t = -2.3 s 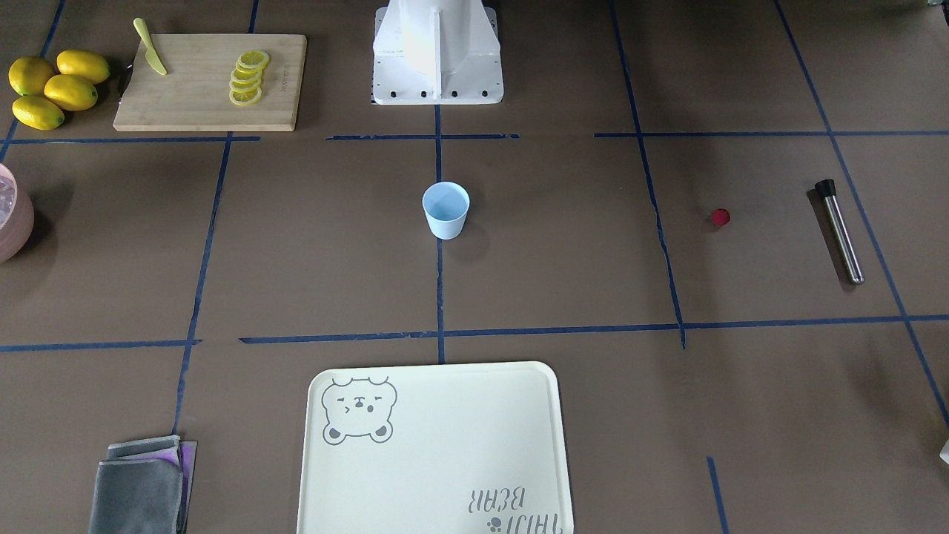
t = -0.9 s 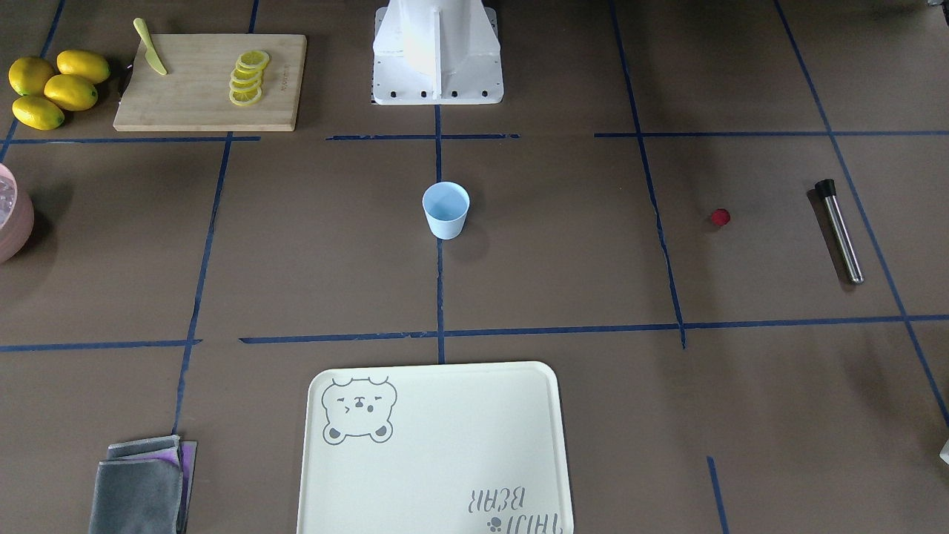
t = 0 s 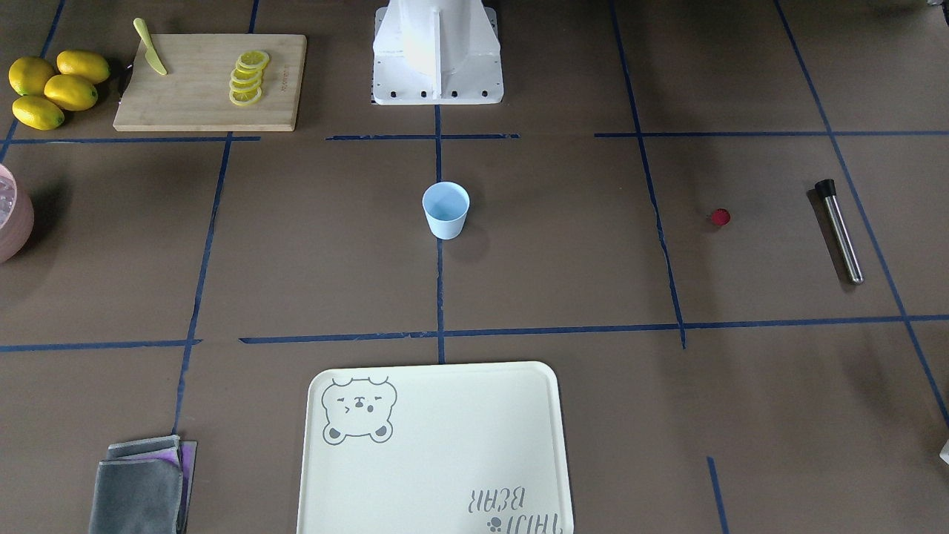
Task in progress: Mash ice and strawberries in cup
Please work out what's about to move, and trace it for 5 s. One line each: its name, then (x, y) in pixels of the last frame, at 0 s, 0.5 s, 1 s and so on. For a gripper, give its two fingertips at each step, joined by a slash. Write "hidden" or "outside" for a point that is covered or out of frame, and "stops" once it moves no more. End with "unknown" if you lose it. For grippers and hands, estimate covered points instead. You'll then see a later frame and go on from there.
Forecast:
robot's right gripper: outside outside outside outside outside outside outside outside outside outside (28, 196)/(15, 193)

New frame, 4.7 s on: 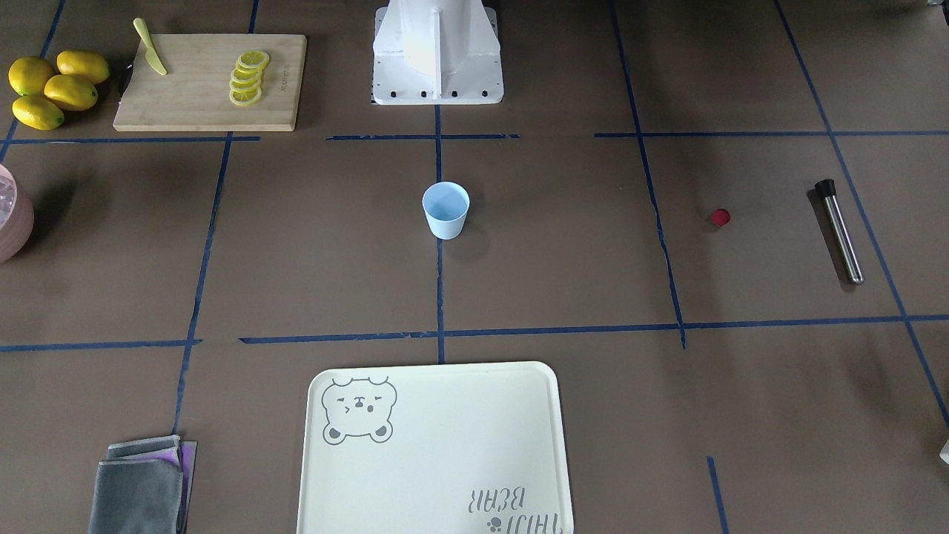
clear ice cube: hidden hidden (351, 182) (377, 187) (413, 193) (448, 200) (449, 208) (445, 216) stops
robot's right gripper: outside (85, 198)/(74, 196) (305, 188)/(294, 186) (424, 199)/(413, 195) (443, 202)/(431, 198) (453, 203)/(432, 197) (449, 206)/(420, 197) (321, 221)/(282, 205) (151, 210)/(100, 205) (34, 198)/outside outside

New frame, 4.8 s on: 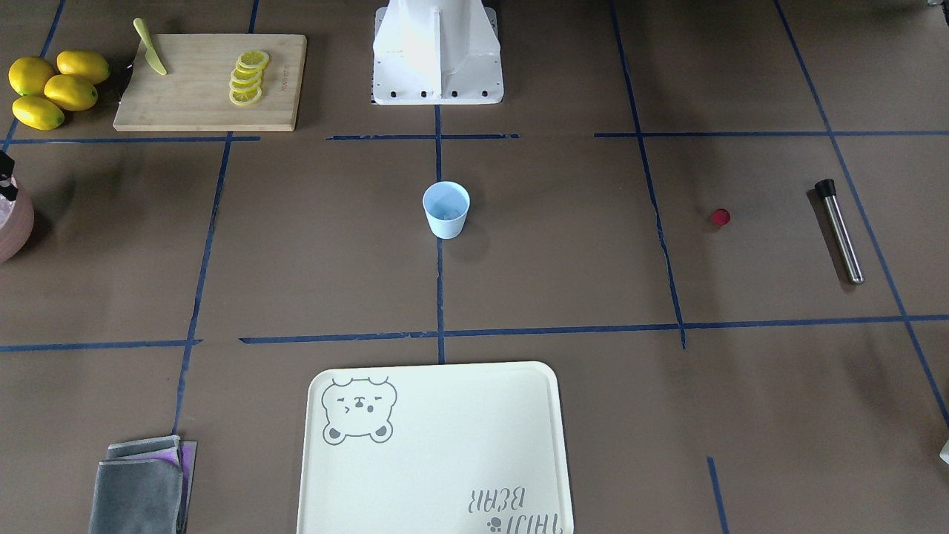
clear ice cube: hidden hidden hidden hidden hidden hidden hidden hidden (155, 219) (263, 210) (370, 200)
robot's right gripper: outside outside outside outside outside outside outside (16, 219)/(3, 221) (170, 224)/(161, 223) (352, 203)/(343, 202) (448, 190)/(439, 189)

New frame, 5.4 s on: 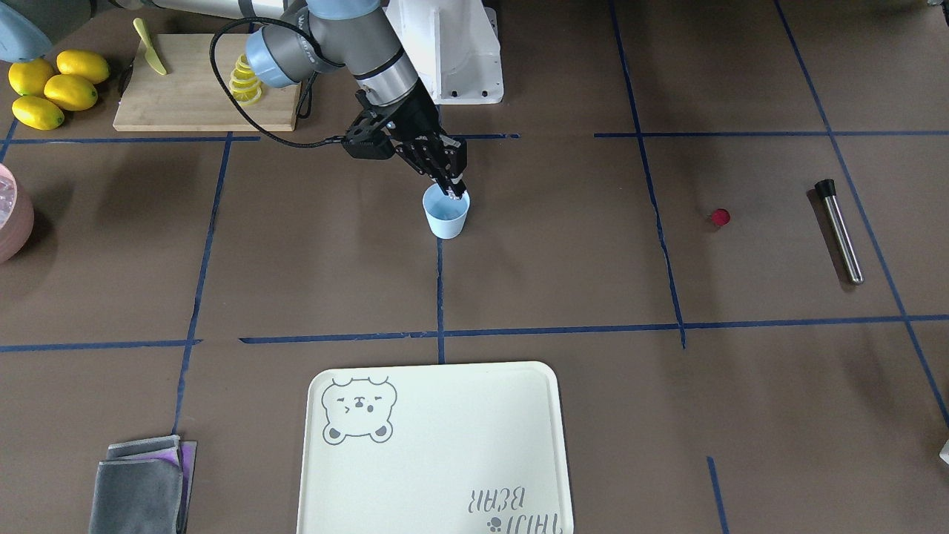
clear ice cube: (455, 193) (453, 201) (450, 210) stops
robot's right gripper: (460, 194)/(450, 193) (460, 196)/(440, 194) (401, 194)/(377, 191) (249, 191)/(206, 187) (72, 187)/(21, 186) outside outside outside outside outside outside

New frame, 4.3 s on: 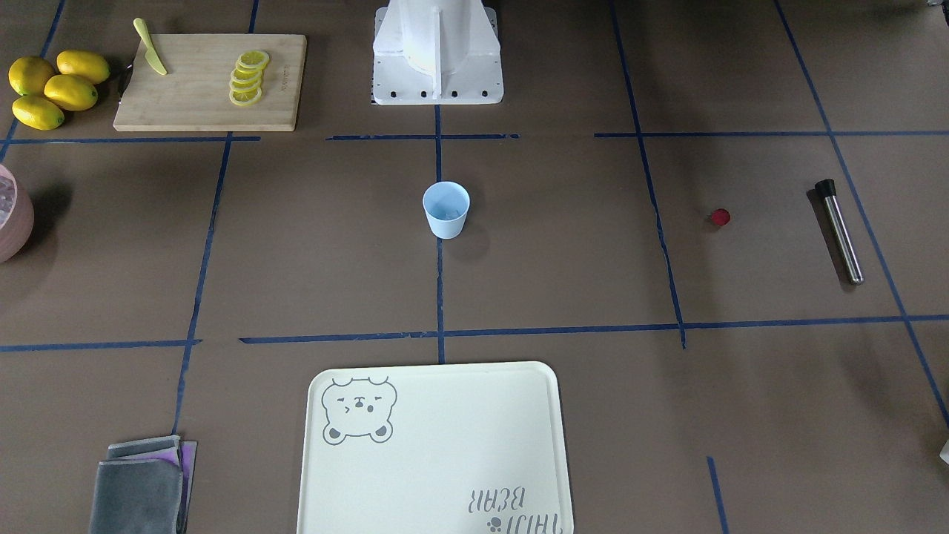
clear ice cube: hidden hidden hidden hidden hidden (121, 202) (253, 197) (385, 192) (440, 196) (446, 205) (446, 208)
robot's right gripper: outside outside outside outside outside (152, 214)/(141, 210) (347, 198)/(336, 193) (436, 197)/(424, 192) (446, 192)/(434, 187) (448, 193)/(434, 187) (447, 197)/(420, 185)

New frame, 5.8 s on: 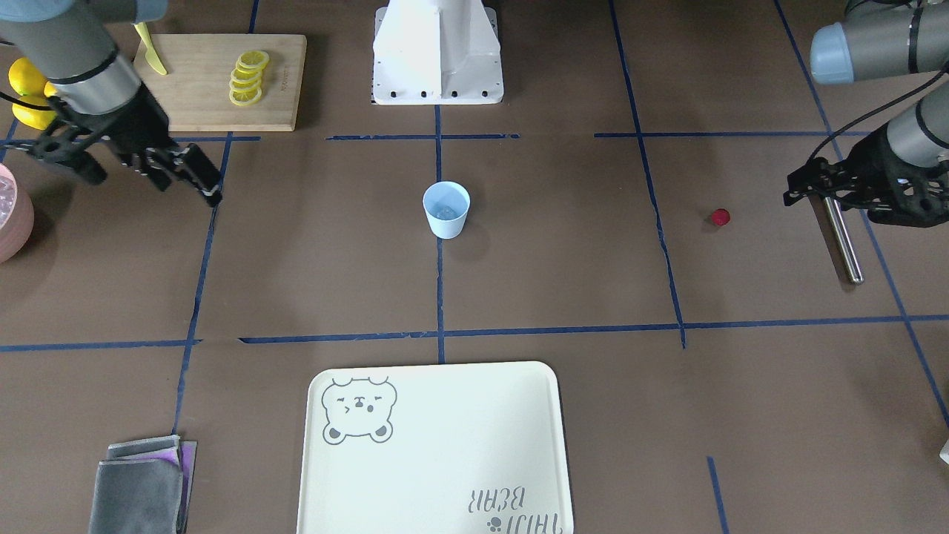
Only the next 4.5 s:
red strawberry: (719, 218) (719, 218) (719, 218) (719, 218) (719, 218) (710, 213) (697, 207) (623, 189) (504, 169) (449, 172)
robot's left gripper: (842, 206)/(789, 201) (773, 212)/(722, 213) (756, 214)/(708, 214) (744, 215)/(698, 215) (741, 221)/(697, 219) (734, 223)/(700, 222) (715, 220)/(700, 219) (640, 200)/(625, 199) (492, 171)/(476, 168) (451, 180)/(435, 177)
robot's right gripper: (220, 203)/(173, 188) (124, 201)/(71, 190) (118, 201)/(65, 191) (117, 201)/(64, 191) (116, 202)/(62, 191) (116, 201)/(63, 191) (116, 202)/(63, 191) (115, 202)/(61, 191) stops

